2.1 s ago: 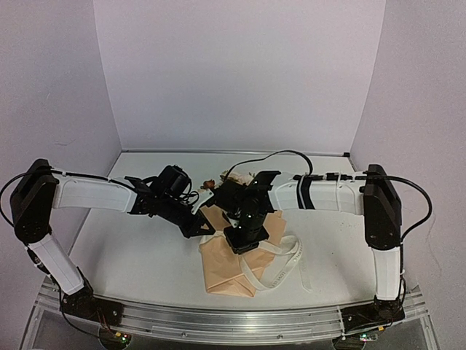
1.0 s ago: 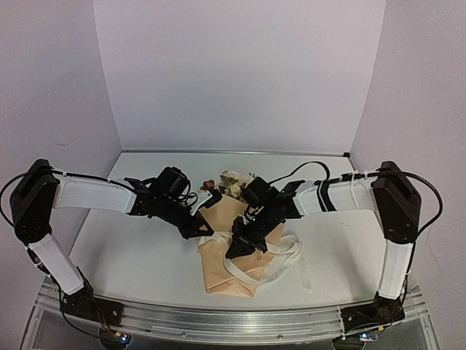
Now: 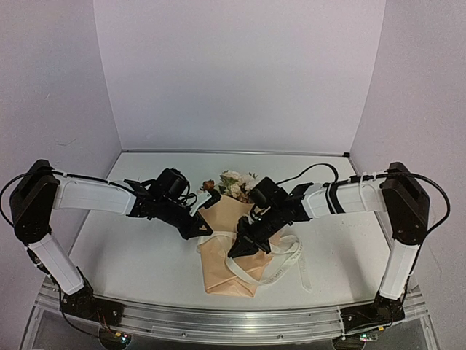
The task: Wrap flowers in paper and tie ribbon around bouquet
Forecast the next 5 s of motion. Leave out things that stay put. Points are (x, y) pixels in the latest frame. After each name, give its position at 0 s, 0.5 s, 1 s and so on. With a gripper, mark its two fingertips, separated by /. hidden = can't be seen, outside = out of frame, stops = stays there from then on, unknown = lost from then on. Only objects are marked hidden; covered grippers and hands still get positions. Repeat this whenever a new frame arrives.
left gripper: (213, 232)/(211, 235) (213, 233)/(211, 236) (214, 231)/(211, 234) (216, 219)/(213, 222) (222, 213)/(214, 217) (229, 221)/(216, 224) (230, 230)/(218, 231) (224, 229)/(221, 229) (222, 219)/(218, 220) (219, 210)/(216, 211) (209, 205)/(205, 206)
right gripper: (227, 255)/(230, 257) (226, 245)/(229, 247) (231, 242)/(234, 244) (232, 238)/(241, 241) (249, 235)/(268, 239) (275, 238)/(296, 241) (289, 244)/(310, 247) (294, 249)/(314, 251) (298, 259)/(317, 258) (302, 268)/(319, 265) (297, 267)/(303, 268)

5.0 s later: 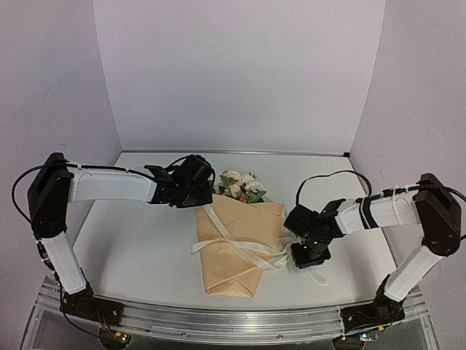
cream printed ribbon: (256, 249) (252, 246) (248, 245) (244, 244) (241, 243) (238, 236) (237, 234) (237, 237) (238, 237) (239, 237) (233, 236)
left gripper: (208, 205)/(205, 206) (195, 197)/(192, 198) (185, 194)/(182, 196) (175, 191)/(171, 193) (170, 191)/(167, 193) (164, 193)/(161, 195) (157, 194)/(154, 196) (154, 194)/(152, 196) (150, 196)/(147, 198) (132, 209)/(129, 211) (120, 218)/(117, 220)
right gripper: (297, 266)/(302, 268) (302, 261)/(306, 262) (296, 259)/(299, 261) (289, 258)/(292, 261) (282, 253)/(284, 256) (284, 251)/(286, 254) (288, 252)/(290, 255) (289, 252)/(292, 255) (292, 252)/(295, 255) (300, 244)/(302, 247) (297, 226)/(300, 230)

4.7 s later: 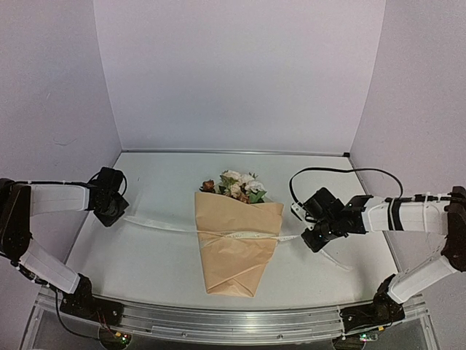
paper-wrapped flower bouquet: (237, 231) (237, 231) (237, 231) (237, 231) (237, 231) (237, 231) (236, 231) (233, 225) (230, 218) (229, 222) (228, 224)
left gripper: (125, 215)/(122, 217) (117, 219)/(115, 222) (129, 204)/(116, 227) (169, 220)/(158, 241) (191, 230)/(185, 245) (190, 235)/(189, 238) (184, 222)/(182, 225) (165, 220)/(163, 223) (134, 223)/(132, 226) (122, 227)/(121, 230) (119, 228)/(117, 231)
right gripper: (301, 234)/(303, 238) (296, 222)/(299, 226) (294, 229)/(297, 233) (295, 229)/(298, 233) (296, 229)/(299, 233) (297, 229)/(300, 234) (297, 232)/(301, 236) (302, 231)/(306, 234) (325, 235)/(329, 238) (339, 241)/(341, 244) (342, 248)/(345, 251)

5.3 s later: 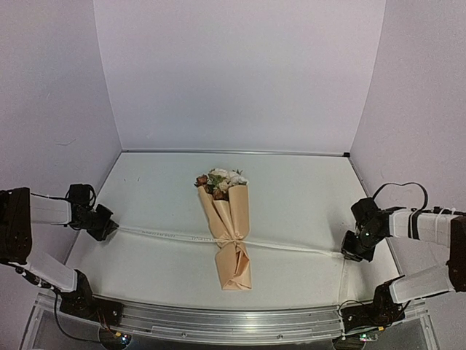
paper-wrapped flower bouquet: (228, 225) (228, 226) (227, 226) (227, 226) (227, 226) (228, 226) (231, 227) (240, 230) (245, 231) (249, 233) (249, 233)
cream printed ribbon: (240, 246) (237, 244) (234, 243) (234, 243) (234, 243) (234, 242) (236, 242) (241, 245) (244, 246) (247, 246) (253, 250)
left gripper: (119, 225)/(117, 228) (137, 205)/(133, 210) (155, 187)/(150, 195) (175, 212)/(167, 219) (195, 238)/(184, 243) (198, 237)/(191, 241) (200, 230)/(198, 233) (210, 224)/(208, 228) (219, 226)/(217, 230) (231, 227)/(229, 230) (264, 236)/(262, 239)
right gripper: (342, 254)/(345, 257) (315, 250)/(325, 256) (290, 246)/(305, 255) (275, 250)/(292, 259) (260, 253)/(278, 263) (265, 252)/(275, 259) (274, 256)/(277, 260) (282, 270)/(284, 273) (279, 264)/(283, 268) (277, 256)/(284, 263) (291, 245)/(301, 262)

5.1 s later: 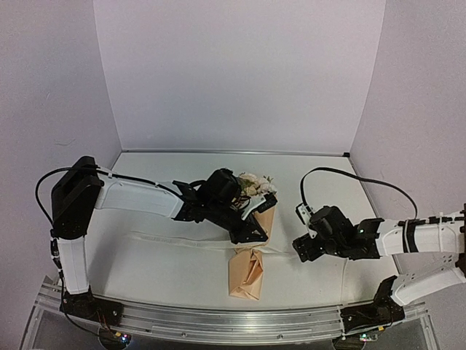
cream printed ribbon: (254, 250) (254, 251) (254, 251) (254, 251) (250, 247) (243, 242) (240, 239) (241, 240) (242, 240) (241, 241) (238, 242)
left gripper: (268, 238)/(266, 241) (276, 252)/(273, 254) (276, 253)/(273, 256) (275, 254)/(272, 257) (275, 256)/(272, 259) (279, 246)/(280, 257) (284, 241)/(287, 258) (288, 245)/(290, 262) (292, 248)/(293, 265) (283, 245)/(285, 261) (255, 213)/(260, 230)
right gripper: (293, 244)/(302, 261) (322, 247)/(339, 249) (324, 244)/(342, 252) (323, 240)/(343, 255) (322, 226)/(330, 233) (300, 198)/(303, 201) (285, 185)/(288, 187) (282, 186)/(285, 189) (279, 188)/(282, 190) (276, 189)/(279, 191) (259, 196)/(261, 199)

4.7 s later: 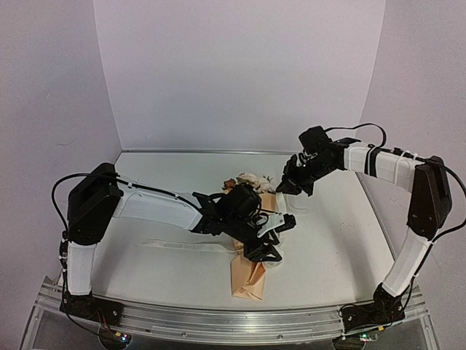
cream printed ribbon: (241, 241) (237, 243) (236, 242) (236, 241) (234, 240) (231, 242) (229, 243) (229, 243) (235, 244) (235, 241) (236, 239)
left gripper: (279, 243)/(282, 259) (243, 198)/(250, 215) (244, 198)/(248, 209) (245, 197)/(246, 203) (241, 200)/(239, 204) (227, 210)/(225, 215) (219, 217)/(216, 222) (218, 223)/(216, 228) (238, 227)/(235, 230) (242, 217)/(240, 221) (246, 215)/(244, 219)
right gripper: (275, 190)/(278, 192) (250, 200)/(253, 202) (253, 202)/(259, 204) (255, 204)/(265, 207) (260, 214)/(272, 219) (268, 238)/(281, 245) (274, 259)/(287, 265) (281, 261)/(285, 264) (279, 244)/(282, 248) (276, 255)/(280, 260) (277, 241)/(281, 244)

